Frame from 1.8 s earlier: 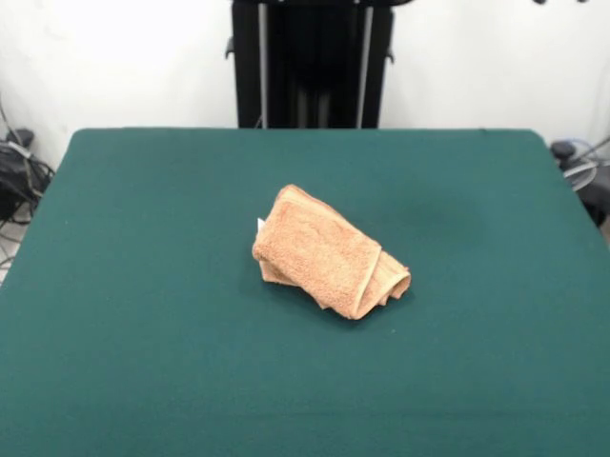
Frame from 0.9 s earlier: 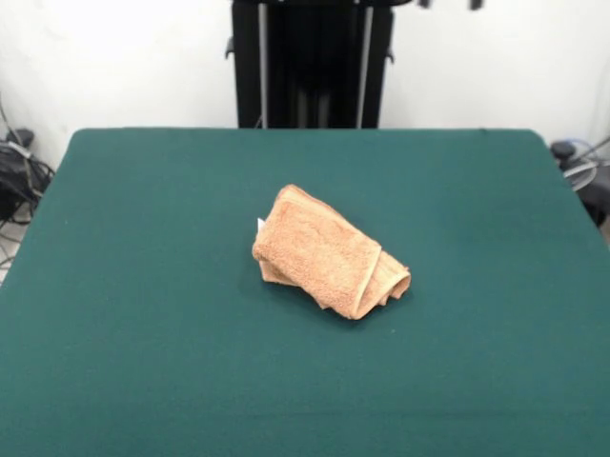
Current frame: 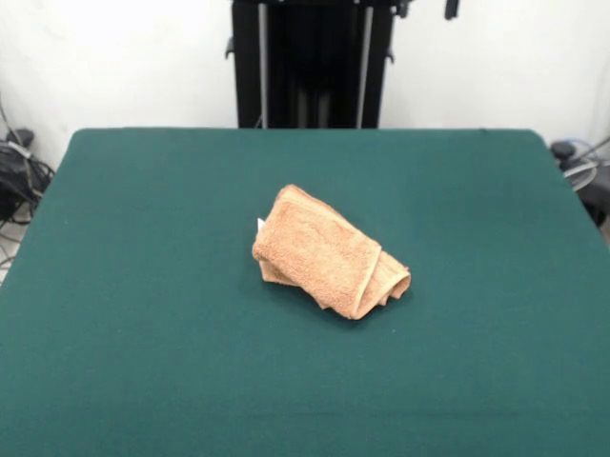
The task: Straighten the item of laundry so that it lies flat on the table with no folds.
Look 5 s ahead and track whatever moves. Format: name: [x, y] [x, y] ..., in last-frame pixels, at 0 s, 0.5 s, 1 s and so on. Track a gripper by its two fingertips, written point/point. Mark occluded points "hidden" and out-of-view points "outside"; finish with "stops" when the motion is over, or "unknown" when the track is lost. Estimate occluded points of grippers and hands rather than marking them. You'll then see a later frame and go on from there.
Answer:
gripper: [447, 16]/[410, 15] [447, 17]/[412, 17] [442, 53]/[408, 53] [448, 82]/[415, 83] [451, 97]/[421, 99] [447, 101]/[417, 103] [442, 99]/[413, 102] [445, 102]/[416, 105] [454, 99]/[426, 102] [485, 79]/[459, 81] [509, 71]/[482, 73]

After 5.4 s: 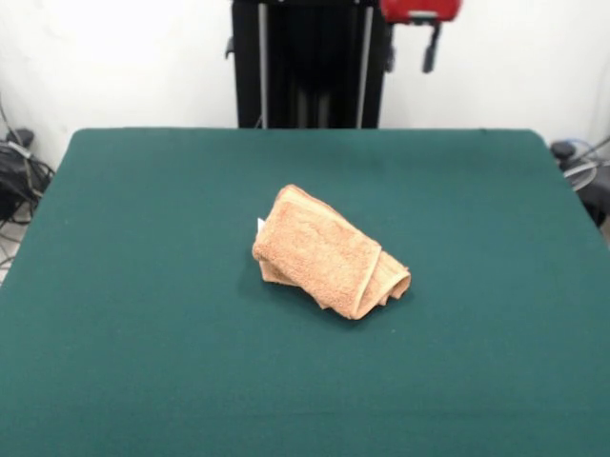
gripper: [455, 72]/[426, 73] [397, 66]/[369, 67] [356, 60]/[328, 61] [324, 53]/[296, 57] [297, 49]/[271, 54] [284, 37]/[258, 43] [285, 40]/[259, 46] [318, 54]/[293, 61] [335, 79]/[310, 86] [337, 115]/[310, 120] [330, 142]/[302, 146]

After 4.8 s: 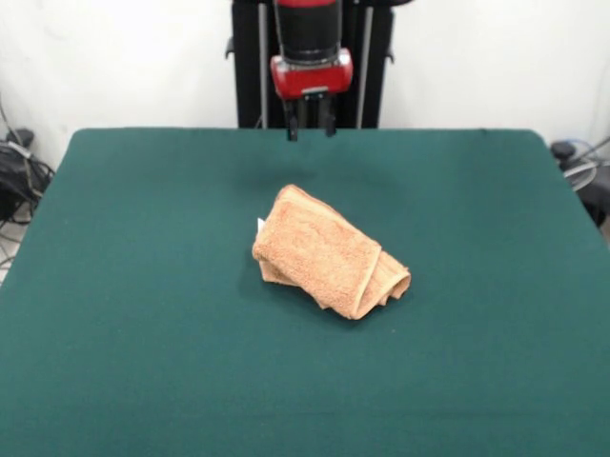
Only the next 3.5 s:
orange towel: [326, 255] [326, 255] [326, 255] [337, 268] [348, 280] stops
gripper: [330, 139]/[303, 144] [327, 167]/[299, 170] [318, 199]/[289, 202] [341, 207]/[311, 209] [382, 210]/[352, 212] [378, 175]/[347, 177] [363, 151]/[333, 151] [362, 134]/[332, 135]

